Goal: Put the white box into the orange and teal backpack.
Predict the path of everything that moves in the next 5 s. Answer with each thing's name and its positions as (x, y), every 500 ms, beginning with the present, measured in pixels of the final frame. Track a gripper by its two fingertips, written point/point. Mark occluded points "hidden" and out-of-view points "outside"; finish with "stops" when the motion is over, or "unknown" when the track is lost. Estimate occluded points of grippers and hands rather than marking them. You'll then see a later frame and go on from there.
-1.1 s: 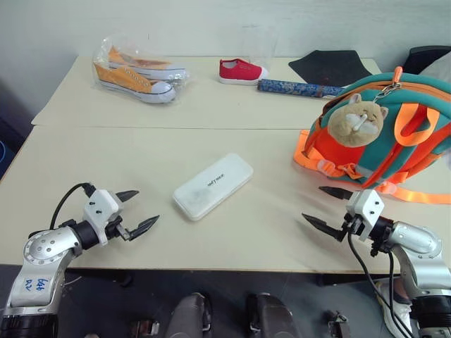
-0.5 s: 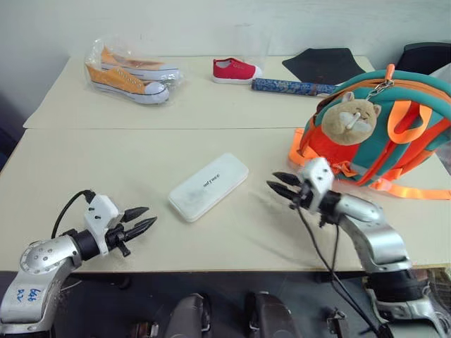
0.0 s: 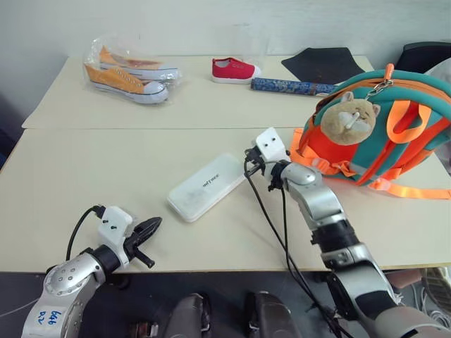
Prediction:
white plastic box: (209, 187) (205, 192) (202, 200) (202, 200) (205, 201) (214, 203) (221, 205) (221, 205) (221, 204) (231, 184) (231, 177)
plush hamster keychain: (350, 120) (350, 120) (350, 120) (350, 120) (350, 120) (350, 120) (350, 120) (354, 123) (359, 125) (359, 125) (347, 117)
left gripper: (161, 218)/(162, 219) (171, 213)/(173, 215) (175, 209)/(176, 211) (169, 209)/(170, 211) (165, 208)/(166, 210) (165, 206)/(169, 210) (167, 206)/(176, 207) (181, 208)/(192, 198) (198, 208)/(208, 200) (208, 193)/(215, 191) (207, 186)/(213, 188)
right gripper: (246, 154)/(245, 156) (237, 161)/(235, 163) (251, 199)/(249, 201) (252, 194)/(251, 195) (248, 186)/(247, 188) (260, 194)/(258, 196) (273, 200)/(272, 202) (267, 194)/(266, 196) (263, 196)/(262, 198) (331, 205)/(315, 213) (362, 182)/(340, 193)

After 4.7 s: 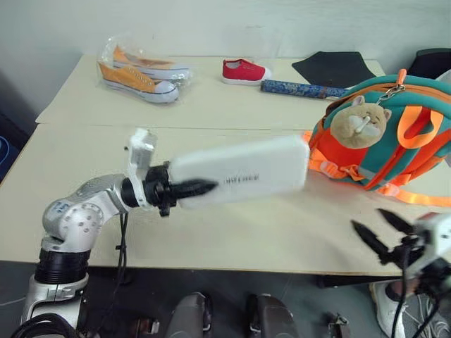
white plastic box: (238, 171) (226, 180) (187, 182) (142, 157) (160, 148) (203, 156) hidden hidden hidden hidden hidden
orange and teal backpack: (387, 132) (378, 129) (353, 133) (295, 165) (286, 168) (289, 166) (291, 162) (293, 159) (294, 156) stops
plush hamster keychain: (359, 125) (338, 112) (294, 109) (251, 165) (258, 184) (254, 180) (252, 174) (252, 168) (253, 162) (235, 140) (217, 151)
left gripper: (212, 184)/(218, 184) (204, 188)/(209, 191) (171, 186)/(176, 190) (133, 166)/(136, 169) (143, 161)/(147, 165) (184, 163)/(188, 168) (201, 160)/(200, 179) (211, 156)/(204, 192) (234, 146)/(229, 195) (224, 132)/(227, 162) (211, 147)/(216, 165)
right gripper: (377, 209)/(351, 220) (352, 165)/(333, 175) (298, 139)/(284, 149) (286, 182)/(277, 198) (289, 189)/(281, 204) (288, 187)/(280, 202) (286, 184)/(278, 197) (284, 179)/(275, 191) (282, 174)/(271, 185) (285, 168)/(275, 178) (290, 169)/(281, 178)

